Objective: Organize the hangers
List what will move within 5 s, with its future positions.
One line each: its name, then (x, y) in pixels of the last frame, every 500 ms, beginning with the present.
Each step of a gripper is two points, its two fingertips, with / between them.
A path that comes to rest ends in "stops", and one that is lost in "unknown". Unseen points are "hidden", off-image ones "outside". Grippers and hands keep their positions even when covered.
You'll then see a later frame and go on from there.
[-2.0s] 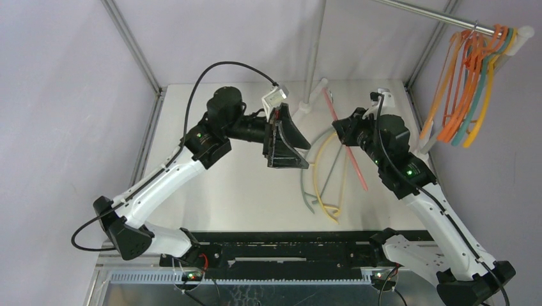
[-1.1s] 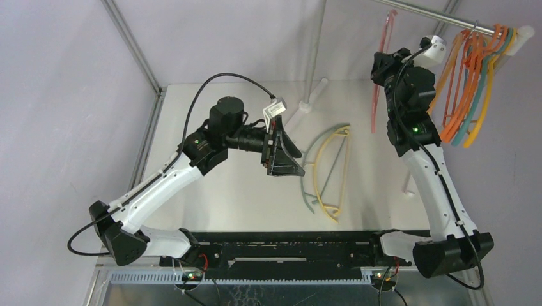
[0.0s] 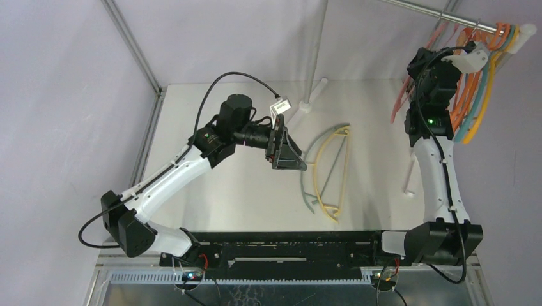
pink hanger: (417, 69) (420, 74) (426, 76) (431, 73) stops
yellow hanger: (330, 172) (330, 172) (330, 172) (330, 172) (330, 172) (330, 172) (330, 173) (330, 165) (340, 120) (358, 63) (373, 45)
robot's left gripper: (302, 153)/(307, 166) (304, 155)/(308, 167) (302, 160)/(307, 171) (283, 163)/(294, 168) (273, 163)/(285, 166) (268, 161)/(281, 163) (263, 159)/(276, 161) (262, 160)/(274, 161) stops
robot's right gripper: (425, 50)/(425, 51) (422, 51)/(442, 71) (409, 68)/(437, 79) (318, 98)/(342, 94) (306, 166)/(321, 164) (308, 183)/(321, 182) (311, 186)/(318, 185) (315, 184)/(315, 184) (326, 137)/(326, 137) (337, 61)/(337, 61) (353, 41)/(353, 41)

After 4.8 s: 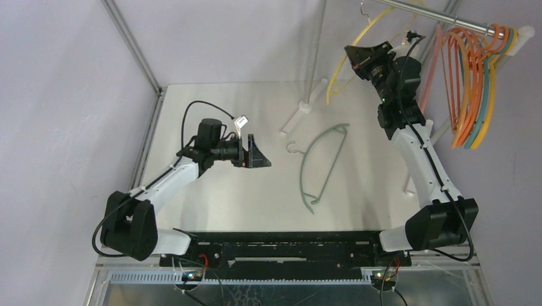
yellow hanger: (368, 46) (382, 46) (394, 54) (394, 52) (400, 52) (393, 48) stops
pale green hanger: (321, 165) (321, 165) (321, 165) (321, 165) (321, 165) (321, 165) (321, 165) (320, 163) (309, 147) (298, 125) (295, 86)
robot's left gripper: (258, 162)/(270, 163) (259, 163)/(271, 164) (259, 166)/(271, 167) (259, 166)/(271, 166) (259, 166)/(271, 166) (256, 166)/(269, 165) (253, 168)/(267, 167) (250, 168)/(264, 167) stops
robot's right gripper: (347, 48)/(347, 48) (371, 41)/(371, 41) (384, 51)/(384, 51) (368, 59)/(376, 68) (303, 131)/(317, 129) (297, 173)/(305, 172) (298, 176)/(302, 176) (303, 175)/(303, 175) (299, 148)/(299, 148) (278, 124)/(278, 124) (278, 92)/(278, 92)

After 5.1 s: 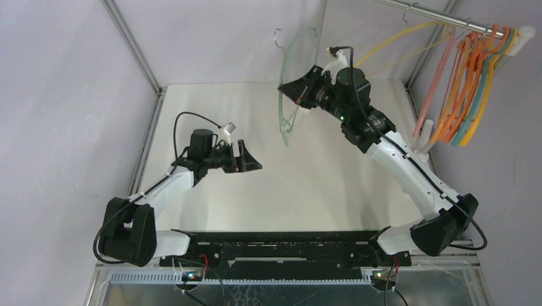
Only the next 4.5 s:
yellow hanger: (395, 50) (396, 47) (396, 50) (395, 49) (395, 50) (394, 50) (401, 45) (414, 36) (400, 52) (397, 52)
pale green hanger: (295, 81) (308, 69) (313, 83) (334, 78) (342, 60) (345, 47) (361, 41) (372, 45) stops
robot's right gripper: (281, 87)/(281, 87) (303, 66)/(303, 66) (308, 83)/(308, 83) (326, 84)/(326, 84) (334, 54)/(334, 54) (335, 38)/(335, 38) (358, 34)/(358, 34) (350, 42)/(358, 59) (321, 73)/(341, 82) (302, 142)/(325, 137)

